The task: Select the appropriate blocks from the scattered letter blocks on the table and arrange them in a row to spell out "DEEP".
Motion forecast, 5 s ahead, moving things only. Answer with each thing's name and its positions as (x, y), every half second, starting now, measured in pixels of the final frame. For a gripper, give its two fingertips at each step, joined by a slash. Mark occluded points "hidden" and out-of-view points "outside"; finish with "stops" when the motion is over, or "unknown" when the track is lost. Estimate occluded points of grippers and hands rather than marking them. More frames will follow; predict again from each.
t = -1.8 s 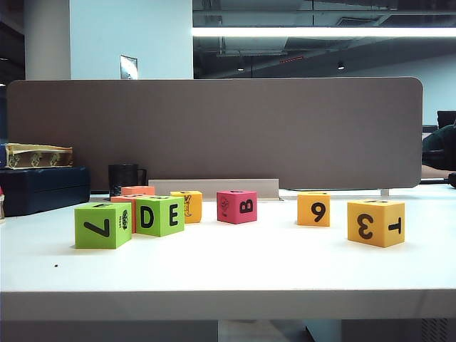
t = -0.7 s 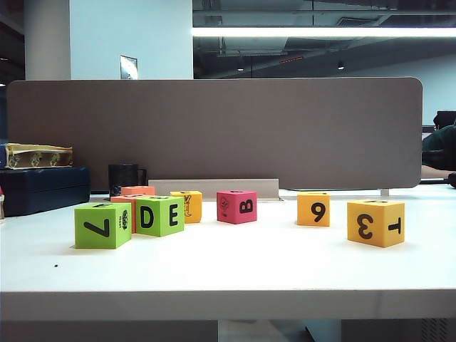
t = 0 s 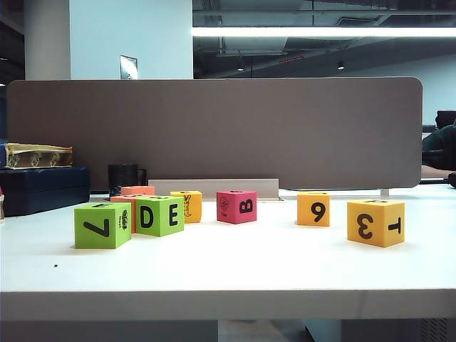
robot's left gripper: outside outside outside (47, 74)/(47, 74) (84, 86)/(91, 84) (99, 110)/(106, 109) (111, 106)/(135, 104) (124, 159)/(152, 163) (129, 173)/(154, 182) (123, 186)/(148, 194) (128, 192)/(143, 196)

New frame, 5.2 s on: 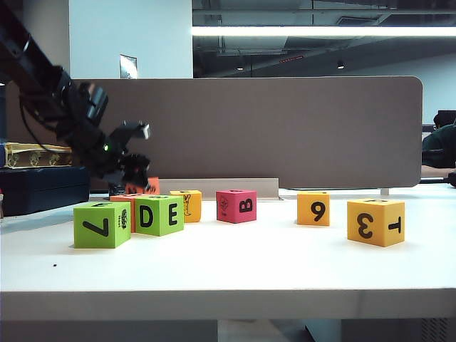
orange block with 2 and D: (142, 192) (145, 135) (158, 122) (186, 132) (203, 134) (210, 166) (198, 209) (202, 210) (206, 215) (209, 223) (208, 222)
robot's left gripper: (133, 188)/(148, 190) (133, 135)/(151, 131) (144, 121)/(162, 114) (176, 132)/(196, 123) (191, 130)/(211, 125) (196, 162)/(217, 158) (184, 205)/(207, 201) (190, 203)/(215, 202) (188, 214)/(221, 211) (181, 216)/(228, 211) (128, 153)/(174, 156)

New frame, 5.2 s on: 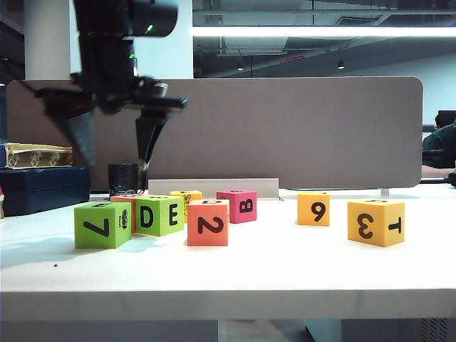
orange block with 2 and D: (208, 222) (208, 222) (208, 222) (208, 222) (208, 222) (208, 222) (207, 223) (193, 223) (191, 223) (186, 221) (172, 222)
green block with 7 and E: (103, 225) (109, 224) (124, 218) (178, 159) (231, 149) (261, 182) (248, 195) (234, 200) (235, 204) (233, 211) (222, 216)
robot's left gripper: (94, 170)/(143, 175) (82, 220)/(143, 224) (106, 229)/(143, 228) (152, 159)/(187, 153) (236, 151)/(267, 143) (247, 191)/(280, 184) (236, 202)/(268, 197) (217, 207)/(249, 205) (222, 214)/(254, 210) (217, 221)/(250, 219) (202, 222)/(234, 223)

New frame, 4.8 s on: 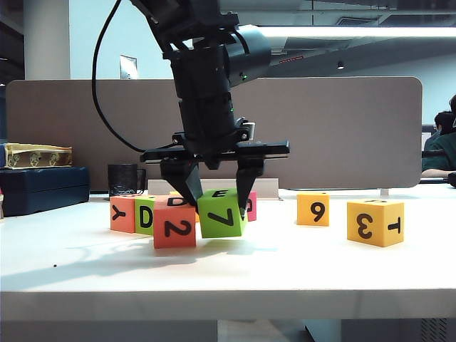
orange block with 2 and D: (175, 222) (169, 222) (165, 223) stops
green block with 7 and E: (222, 213) (223, 220) (223, 224) stops
yellow alligator block: (186, 207) (186, 207) (186, 207) (186, 207) (186, 207) (186, 207) (186, 207) (186, 207) (190, 186) (202, 142) (253, 138)
robot's left gripper: (205, 221)/(238, 221) (201, 222)/(235, 223) (198, 218)/(246, 219) (208, 159)/(251, 163) (158, 156)/(195, 161) (170, 164)/(207, 155) (166, 189)/(204, 181) (168, 198)/(204, 192) (178, 201)/(200, 197) (191, 146)/(212, 139) (239, 135)/(262, 123)

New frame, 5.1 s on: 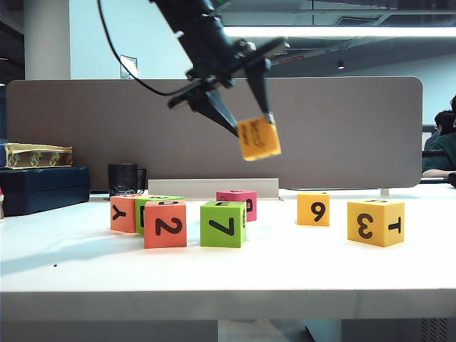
yellow alligator block: (259, 138) (291, 193) (291, 214) (286, 225) stops
yellow block with 3 and T: (376, 223) (376, 223) (376, 223) (376, 223) (376, 223) (376, 223) (376, 223) (376, 223) (376, 223) (376, 223) (367, 213)
robot's left gripper: (244, 139)/(268, 128) (276, 193)/(305, 185) (275, 215)/(305, 208) (265, 224)/(310, 214) (265, 208)/(314, 195) (289, 172)/(330, 168) (324, 184)/(367, 183) (337, 197)/(384, 195) (347, 203)/(394, 201) (351, 221)/(398, 221) (353, 222)/(389, 217)

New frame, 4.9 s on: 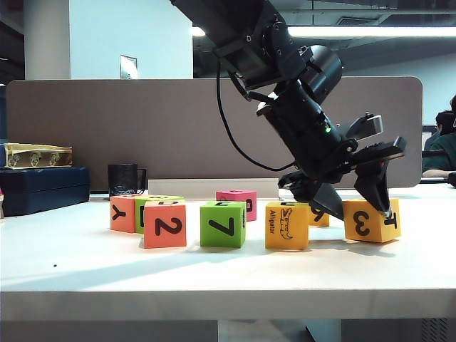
yellow block with 3 and T: (372, 220) (352, 195) (353, 206) (359, 222) (365, 231) stops
robot's left gripper: (355, 222)/(390, 219) (335, 193)/(373, 183) (337, 215)/(381, 206) (339, 229)/(386, 221) (337, 233)/(399, 220) (334, 178)/(394, 164) (307, 144)/(360, 139) (254, 150)/(296, 150) (243, 143)/(284, 142) (241, 143)/(281, 142) (229, 133)/(267, 132)

